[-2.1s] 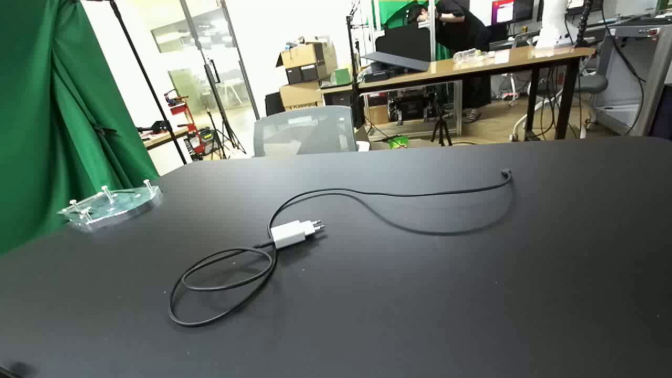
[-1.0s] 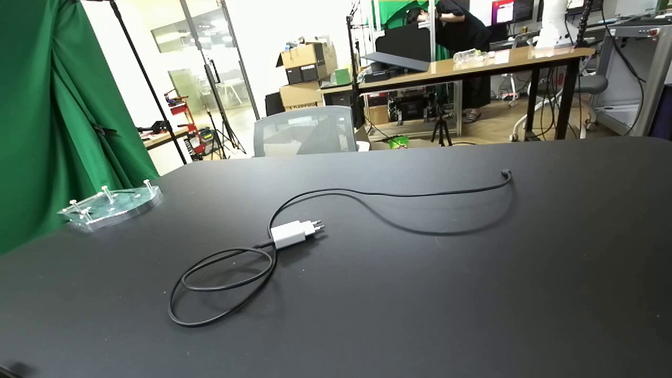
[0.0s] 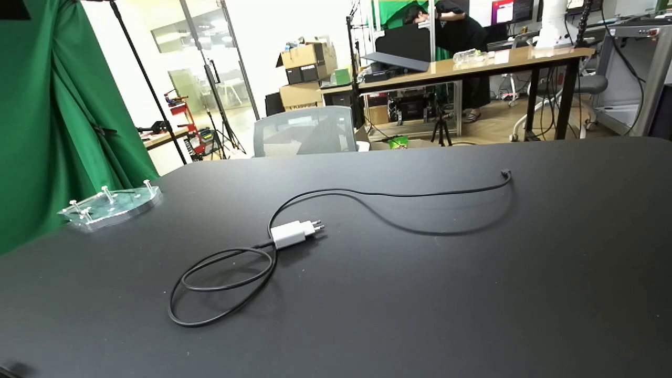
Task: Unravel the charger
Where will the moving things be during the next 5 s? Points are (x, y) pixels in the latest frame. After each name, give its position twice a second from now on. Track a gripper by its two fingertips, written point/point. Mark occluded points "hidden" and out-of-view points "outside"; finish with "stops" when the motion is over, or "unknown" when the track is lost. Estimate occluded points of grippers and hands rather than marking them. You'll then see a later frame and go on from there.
gripper: (17, 16)/(2, 16) (28, 33)/(21, 28) (127, 35)/(113, 35) (189, 100)/(189, 101) (187, 130)/(190, 124) (286, 150)/(275, 130) (305, 196)/(294, 172) (290, 234)/(284, 209) (290, 244)/(287, 218) (298, 244)/(295, 225) (305, 232)/(300, 220)

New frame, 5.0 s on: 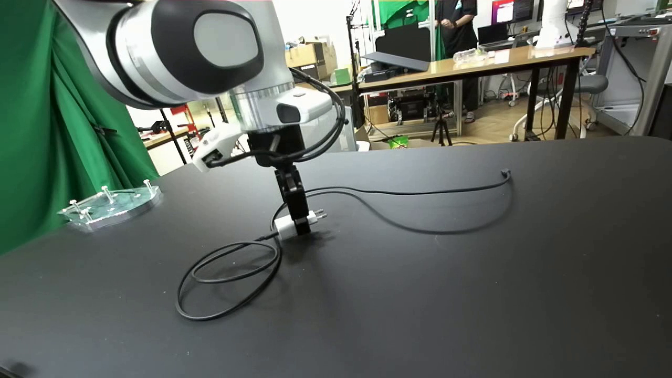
white charger plug: (296, 224) (318, 160) (313, 128) (283, 185) (288, 204) stops
black charger cable: (292, 242) (328, 210) (342, 192) (331, 215) stops
gripper: (305, 232)/(300, 220) (331, 164)/(319, 159) (330, 112)/(316, 111) (259, 151)/(246, 147) (273, 154)/(261, 146) (275, 156)/(256, 145) (272, 172)/(242, 162) (277, 176)/(244, 168) (311, 168)/(270, 172) stops

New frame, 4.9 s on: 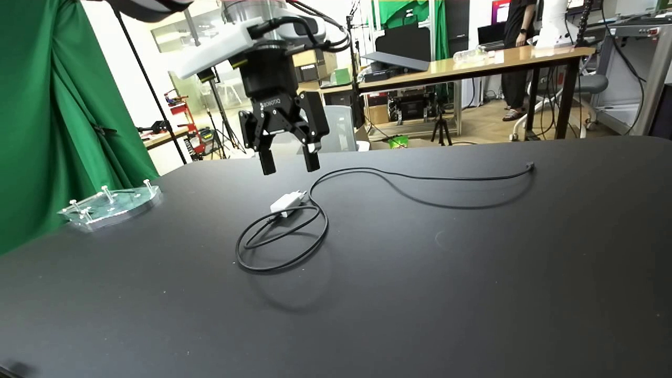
white charger plug: (288, 204) (288, 204) (288, 204) (288, 204) (288, 204) (287, 203) (288, 195) (293, 168) (296, 172) (309, 174) (350, 170)
black charger cable: (333, 217) (333, 217) (333, 217) (333, 217) (333, 217) (333, 217) (337, 212) (346, 198) (345, 200) (344, 203) (368, 209)
gripper: (313, 171)/(272, 174) (317, 165)/(279, 169) (306, 179)/(271, 179) (299, 198)/(264, 194) (297, 207)/(264, 203) (294, 211)/(277, 209) (296, 204)/(280, 202) (303, 173)/(286, 175) (302, 179)/(287, 179) (311, 183)/(299, 177) (356, 183)/(344, 178)

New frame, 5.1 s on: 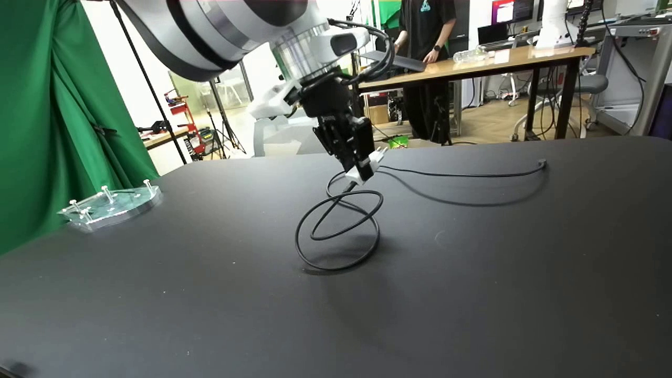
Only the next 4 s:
white charger plug: (363, 168) (372, 105) (338, 121) (300, 143) (267, 176) (235, 212) (221, 236) (232, 243) (232, 243)
black charger cable: (376, 211) (409, 173) (401, 177) (389, 184) (370, 198) (349, 213) (337, 225) stops
gripper: (368, 177)/(354, 174) (378, 112)/(364, 117) (342, 94)/(329, 102) (312, 144)/(296, 153) (279, 160)/(260, 169) (233, 218)/(211, 227) (238, 241)/(214, 247) (271, 196)/(222, 203) (273, 178)/(221, 186)

